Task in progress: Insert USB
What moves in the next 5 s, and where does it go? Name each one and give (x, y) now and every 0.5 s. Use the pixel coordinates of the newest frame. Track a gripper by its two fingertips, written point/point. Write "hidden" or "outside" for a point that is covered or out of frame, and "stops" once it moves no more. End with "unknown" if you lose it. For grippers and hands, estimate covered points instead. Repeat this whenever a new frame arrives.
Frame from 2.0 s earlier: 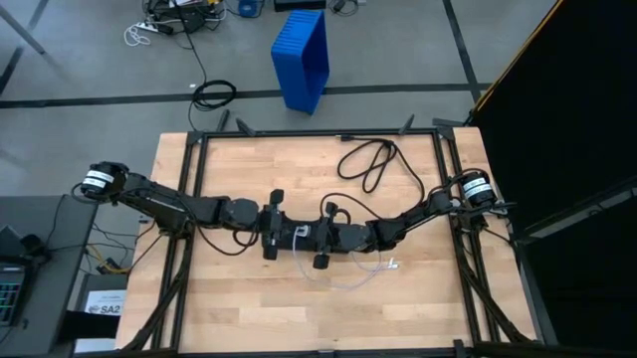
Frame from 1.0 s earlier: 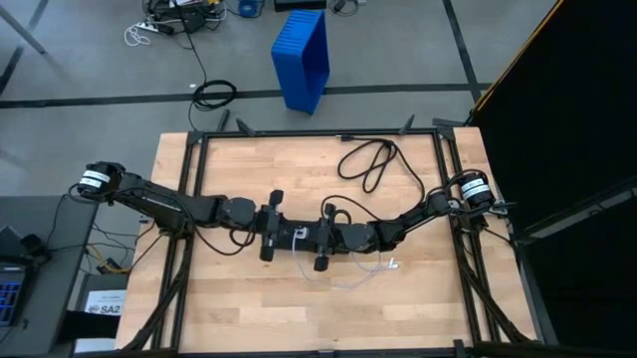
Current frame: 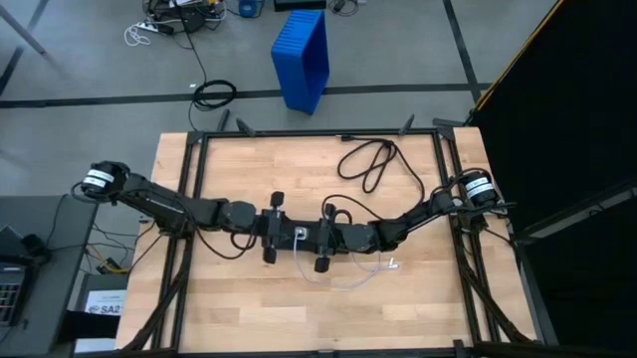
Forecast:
robot's left gripper: (305, 227)/(305, 233) (306, 227)/(304, 238) (288, 223)/(287, 237) (290, 222)/(290, 235) (297, 223)/(295, 239) (300, 228)/(295, 251) (307, 227)/(304, 248) (306, 230)/(304, 243) stops

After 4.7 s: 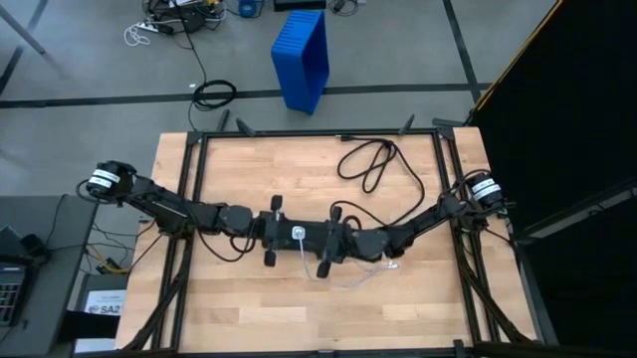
robot's left gripper: (306, 229)/(305, 238) (305, 230)/(304, 239) (304, 231)/(303, 241) (307, 233)/(305, 243) (310, 234)/(308, 243) (311, 231)/(309, 245) (304, 236)/(300, 252) (305, 232)/(302, 248) (306, 230)/(303, 246) (305, 233)/(303, 243) (296, 225)/(295, 235)
robot's right gripper: (297, 237)/(300, 226) (295, 236)/(296, 232) (299, 236)/(300, 229) (298, 246)/(299, 228) (294, 239)/(295, 228) (295, 236)/(296, 227) (295, 244)/(296, 235) (294, 241)/(295, 233) (293, 241)/(294, 232) (294, 240)/(295, 230) (320, 237)/(322, 222)

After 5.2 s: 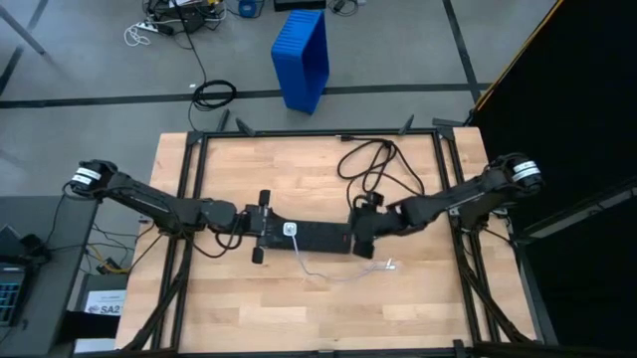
white USB charger with cable: (290, 229) (293, 230) (293, 230) (293, 230) (293, 230) (293, 230) (294, 231) (294, 234) (293, 235) (295, 236) (299, 238)

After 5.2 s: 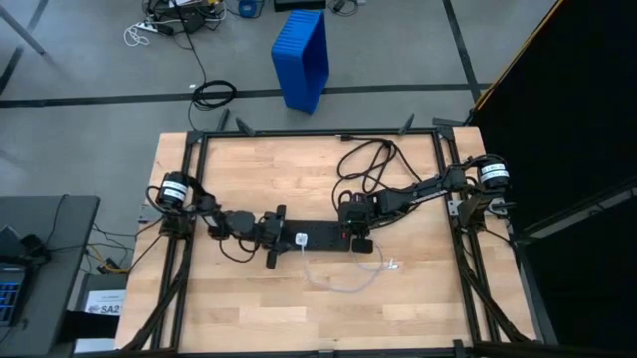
white USB charger with cable: (301, 239) (307, 241) (309, 240) (309, 237) (307, 235) (310, 236) (316, 237) (320, 237) (325, 235) stops
black power strip: (307, 235) (312, 236) (312, 235) (311, 235) (310, 235) (314, 235) (321, 235) stops
robot's left gripper: (307, 236)/(305, 244) (312, 237)/(311, 245) (313, 235)/(313, 243) (316, 234)/(316, 242) (310, 231)/(310, 239) (312, 232)/(312, 240) (323, 234)/(323, 243) (323, 234)/(323, 243) (330, 232)/(329, 240) stops
robot's right gripper: (353, 229)/(353, 229) (358, 229)/(358, 229) (358, 229)/(358, 229) (356, 229)/(356, 229) (356, 229)/(356, 229) (358, 229)/(358, 229) (372, 231)/(372, 230) stops

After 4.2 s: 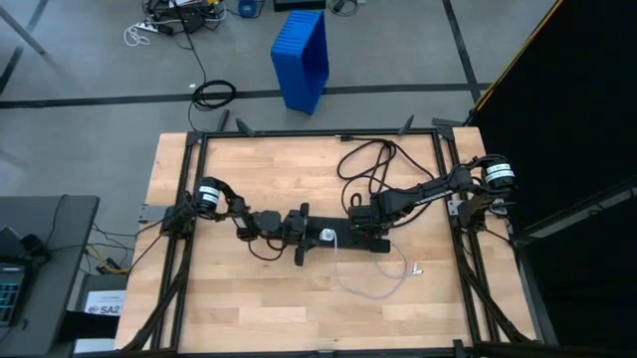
white USB charger with cable: (327, 235) (326, 234) (325, 233) (322, 232) (319, 230) (317, 232) stops
robot's left gripper: (331, 232)/(331, 240) (330, 231)/(330, 239) (329, 230)/(328, 238) (327, 229)/(327, 237) (321, 230)/(321, 237) (320, 234)/(320, 241) (318, 236)/(317, 244) (317, 238)/(316, 247) (318, 236)/(316, 249) (319, 234)/(317, 249) (322, 231)/(321, 246)

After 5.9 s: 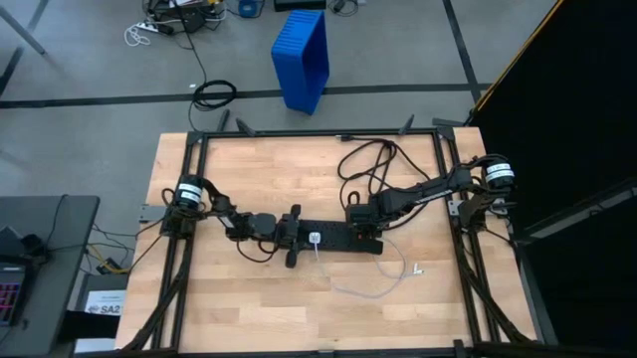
robot's left gripper: (320, 237)/(320, 244) (319, 237)/(319, 245) (321, 226)/(321, 247) (312, 223)/(310, 245) (275, 206)/(274, 227) (279, 204)/(279, 220) (279, 204)/(280, 217) (277, 197)/(278, 201) (254, 185)/(255, 185) (243, 179)/(243, 180) (245, 186)/(245, 186)
robot's right gripper: (368, 230)/(368, 230) (368, 230)/(368, 230) (368, 230)/(368, 230) (368, 230)/(368, 230) (368, 230)/(368, 230) (375, 233)/(376, 225) (377, 219)/(379, 211) (369, 200)/(370, 195) (393, 194)/(393, 193) (403, 193)/(403, 193) (397, 207)/(397, 207)

